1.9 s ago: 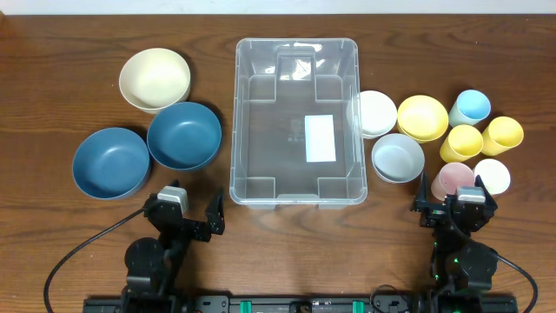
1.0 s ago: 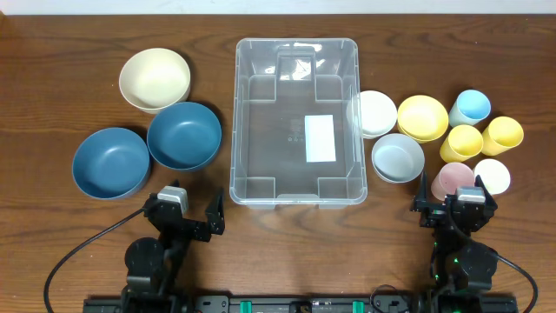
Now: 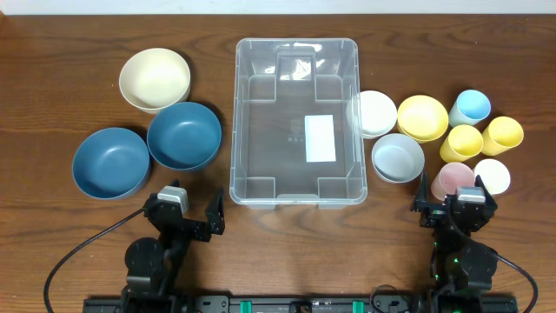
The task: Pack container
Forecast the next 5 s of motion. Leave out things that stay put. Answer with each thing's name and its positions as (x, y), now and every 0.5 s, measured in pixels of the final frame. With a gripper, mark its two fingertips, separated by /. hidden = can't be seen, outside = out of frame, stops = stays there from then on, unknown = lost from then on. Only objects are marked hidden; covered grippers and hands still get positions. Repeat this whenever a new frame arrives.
robot's left gripper: (179, 182)/(220, 189) (179, 182)/(220, 189) (179, 183)/(220, 189) (182, 187)/(221, 189) (193, 182)/(227, 184) (201, 163)/(226, 181) (206, 166)/(217, 191) (214, 170)/(210, 188) (223, 176)/(200, 181) (229, 181)/(194, 176) (229, 181)/(193, 176)

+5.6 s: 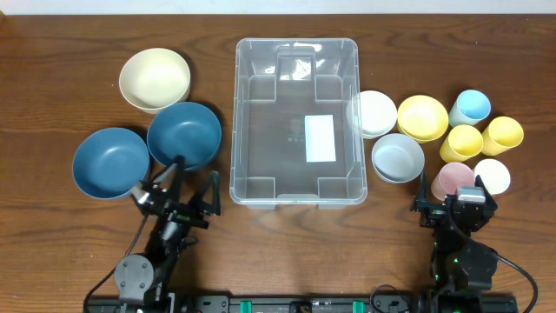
large dark blue bowl: (111, 163) (111, 163) (111, 163) (111, 163) (111, 163) (111, 163) (111, 163) (111, 163) (111, 163) (111, 163) (102, 155)
robot's left gripper: (212, 170)/(179, 156) (164, 154)/(137, 167) (93, 157)/(113, 143) (100, 172)/(131, 141) (91, 206)/(124, 164) (67, 227)/(83, 177) (76, 238)/(80, 193) (93, 221)/(95, 190) (92, 209)/(96, 180) (99, 201)/(101, 194) (101, 200)/(101, 199)

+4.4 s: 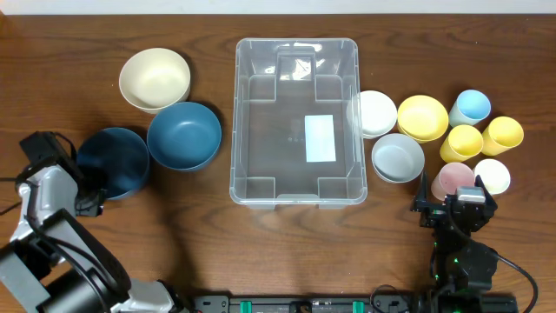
large dark blue bowl: (112, 163) (104, 163) (92, 127) (128, 88) (226, 59) (310, 53) (310, 72) (311, 75) (311, 86) (311, 98) (311, 100)
robot's left gripper: (97, 205)/(100, 188) (101, 199)/(102, 199) (80, 178)/(81, 177) (114, 114)/(114, 114) (207, 58)/(208, 58) (265, 54)/(266, 54) (273, 74)/(273, 74) (274, 75)/(278, 74) (259, 74)/(288, 71) (182, 75)/(222, 66) (116, 134)/(146, 110)

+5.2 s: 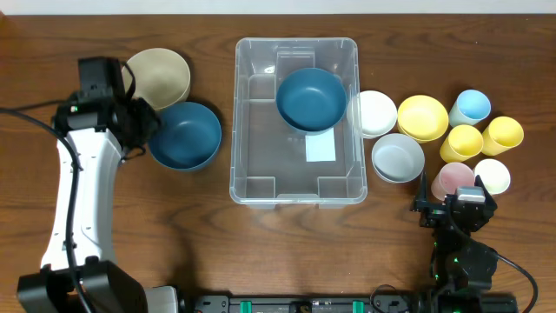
large dark blue bowl: (184, 136) (184, 136) (184, 137) (182, 139) (182, 87) (271, 54) (310, 74) (313, 95) stops
robot's left gripper: (126, 148)/(153, 125) (152, 164)/(170, 147) (161, 166)/(167, 160) (164, 173)/(165, 172) (135, 111)/(135, 111) (248, 55)/(249, 55) (278, 77)/(279, 77) (255, 76)/(276, 72) (108, 83)/(139, 61) (121, 117)/(149, 91) (142, 112)/(151, 104)

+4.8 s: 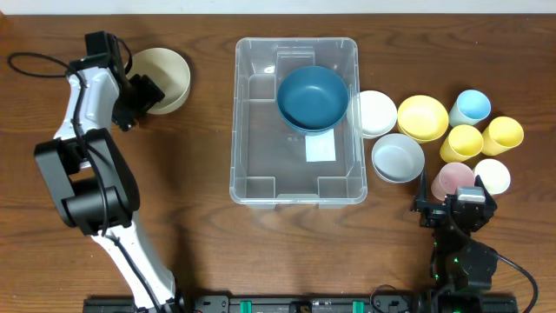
large cream bowl: (155, 81) (169, 83) (192, 47) (247, 52) (313, 96) stops
robot's left gripper: (137, 120)/(156, 102) (147, 108)/(147, 107) (123, 75)/(124, 75) (221, 52)/(222, 52) (248, 70)/(291, 62) (194, 96)/(242, 91) (56, 110)/(102, 85) outside/(21, 119) outside/(17, 122) stops
robot's right gripper: (424, 172)/(474, 177) (424, 172)/(474, 177) (424, 172)/(474, 177) (424, 172)/(474, 177) (424, 172)/(474, 177) (424, 172)/(474, 177) (424, 172)/(474, 177) (423, 172)/(474, 177) (423, 172)/(473, 177) (392, 178)/(431, 164) (399, 177)/(437, 176)

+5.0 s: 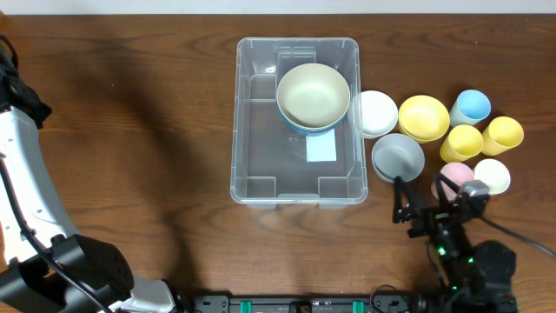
robot's right gripper: (399, 177)/(437, 176) (429, 161)/(476, 177) (426, 172)/(457, 179) (428, 175)/(450, 179) (431, 172)/(450, 174) (434, 175)/(444, 176) (437, 175)/(442, 176) (439, 176)/(440, 176) (439, 180)/(439, 180) (412, 128)/(412, 128) (336, 121)/(336, 121)

